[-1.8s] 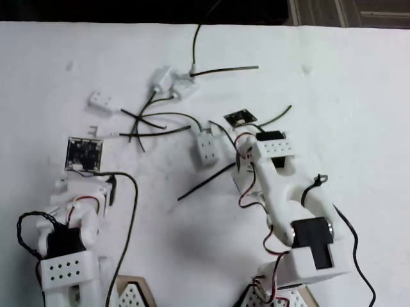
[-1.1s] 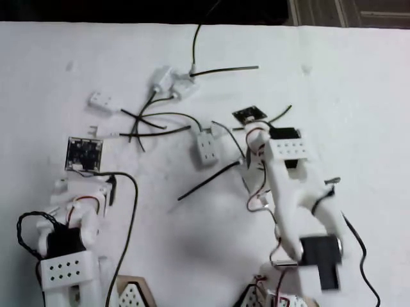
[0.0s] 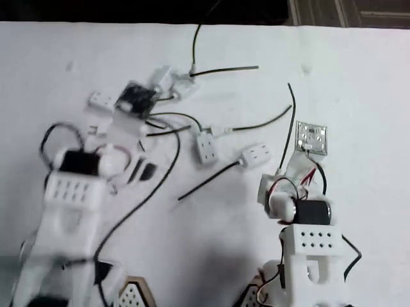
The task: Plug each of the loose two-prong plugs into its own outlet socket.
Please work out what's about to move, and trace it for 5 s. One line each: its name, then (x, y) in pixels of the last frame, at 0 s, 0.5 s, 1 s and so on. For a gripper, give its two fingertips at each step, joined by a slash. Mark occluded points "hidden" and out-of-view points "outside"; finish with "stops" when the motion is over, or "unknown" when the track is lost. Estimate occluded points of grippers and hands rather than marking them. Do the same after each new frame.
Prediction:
white two-prong plug with black cord: (277, 178) (276, 179) (276, 179) (276, 181) (276, 181) (276, 181) (276, 181) (276, 181) (276, 181) (269, 181) (227, 178)
white outlet socket with black cord: (205, 145) (205, 145) (205, 145) (205, 145) (190, 157) (175, 156) (163, 162) (160, 168) (158, 173) (157, 176) (157, 177)
left gripper: (140, 163)/(154, 166) (195, 135)/(210, 140) (197, 146)/(217, 148) (196, 154)/(208, 160) (182, 166)/(189, 179) (163, 158)/(174, 171) (151, 160)/(164, 174) (151, 166)/(164, 183) (146, 163)/(167, 183) (112, 158)/(135, 167) (64, 160)/(73, 161)
right gripper: (269, 184)/(282, 187) (268, 185)/(281, 188) (268, 185)/(281, 188) (268, 187)/(281, 190) (268, 187)/(281, 190) (268, 187)/(281, 190) (268, 187)/(281, 190) (268, 187)/(281, 190) (268, 187)/(281, 190) (260, 186)/(274, 188) (218, 180)/(235, 178)

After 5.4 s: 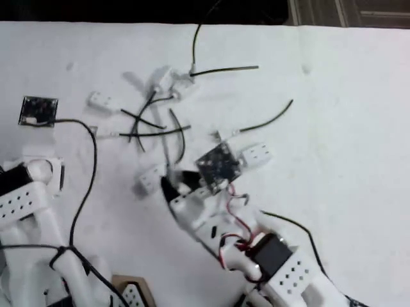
white two-prong plug with black cord: (175, 177) (151, 186) (155, 190) (154, 190) (149, 182) (148, 176) (148, 172) (151, 173) (154, 179) (158, 179) (159, 179)
left gripper: (53, 169)/(63, 168) (104, 169)/(114, 167) (140, 182)/(151, 179) (135, 182)/(145, 180) (84, 187)/(93, 187) (75, 190)/(84, 191) stops
right gripper: (163, 178)/(183, 173) (143, 194)/(161, 186) (145, 202)/(164, 187) (144, 201)/(163, 187) (139, 185)/(157, 177) (139, 178)/(155, 171) (139, 173)/(155, 167) (141, 175)/(156, 169) (145, 183)/(159, 175) (149, 185)/(162, 176) (150, 184)/(163, 176)

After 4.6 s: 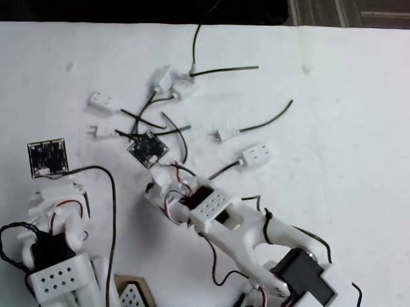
white two-prong plug with black cord: (158, 179) (159, 179) (159, 179) (159, 180) (162, 181) (162, 182) (170, 147) (182, 101) (177, 124) (175, 131) (176, 131)
white outlet socket with black cord: (164, 180) (164, 180) (164, 180) (166, 181) (167, 180) (167, 181) (180, 155) hidden (194, 132) (196, 129) (196, 129)
right gripper: (149, 185)/(163, 177) (150, 184)/(164, 176) (150, 185)/(163, 176) (150, 185)/(163, 177) (156, 185)/(168, 178) (155, 187)/(168, 179) (160, 154)/(175, 147) (175, 101)/(190, 98) (193, 100)/(209, 99) (214, 117)/(229, 119) (219, 122)/(233, 125)

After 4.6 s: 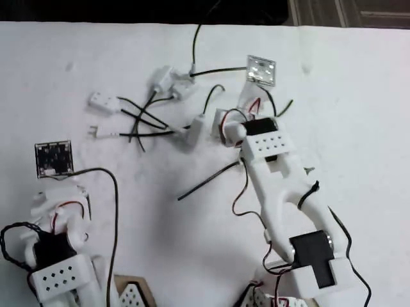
white two-prong plug with black cord: (231, 133) (231, 131) (230, 130) (229, 128) (241, 139) (265, 163) (264, 171) (257, 170) (252, 170) (257, 172) (260, 174)
right gripper: (218, 120)/(233, 123) (220, 122)/(233, 126) (221, 123)/(234, 128) (222, 123)/(234, 128) (235, 135)/(248, 135) (258, 164)/(270, 161) (257, 173)/(269, 171) (250, 177)/(262, 176) (245, 180)/(258, 180) (248, 181)/(262, 179) (249, 180)/(264, 178)

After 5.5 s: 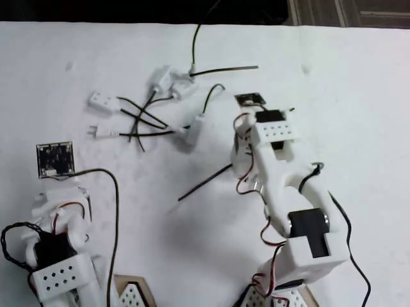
white two-prong plug with black cord: (259, 175) (257, 173) (259, 174) (260, 174) (258, 175) (258, 176) (258, 175) (258, 174) (256, 172) (252, 169) (256, 170)
right gripper: (249, 176)/(264, 177) (245, 182)/(261, 180) (246, 181)/(263, 180) (246, 178)/(263, 179) (243, 176)/(262, 177) (244, 182)/(262, 179) (244, 179)/(261, 178) (243, 176)/(260, 175) (239, 175)/(258, 173) (236, 174)/(255, 172) (242, 176)/(259, 173)

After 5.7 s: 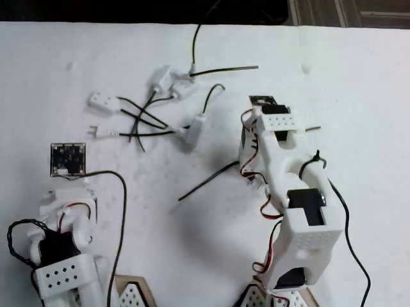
white two-prong plug with black cord: (261, 171) (268, 167) (275, 174) (275, 181) (272, 182) (270, 181) (268, 183) (267, 187) (274, 187) (284, 186) (290, 185)
left gripper: (87, 196)/(96, 198) (87, 196)/(96, 198) (87, 196)/(96, 198) (87, 196)/(96, 198) (87, 196)/(96, 198) (87, 196)/(96, 198) (87, 196)/(96, 198) (87, 196)/(96, 198) (108, 187)/(117, 189) (134, 175)/(143, 178) (150, 168)/(158, 171)
right gripper: (250, 178)/(265, 175) (256, 174)/(271, 171) (265, 178)/(279, 175) (267, 184)/(281, 180) (265, 185)/(278, 182) (261, 186)/(275, 183) (260, 186)/(274, 182) (260, 195)/(273, 189) (267, 195)/(281, 190) (276, 192)/(290, 190) (282, 191)/(296, 189)

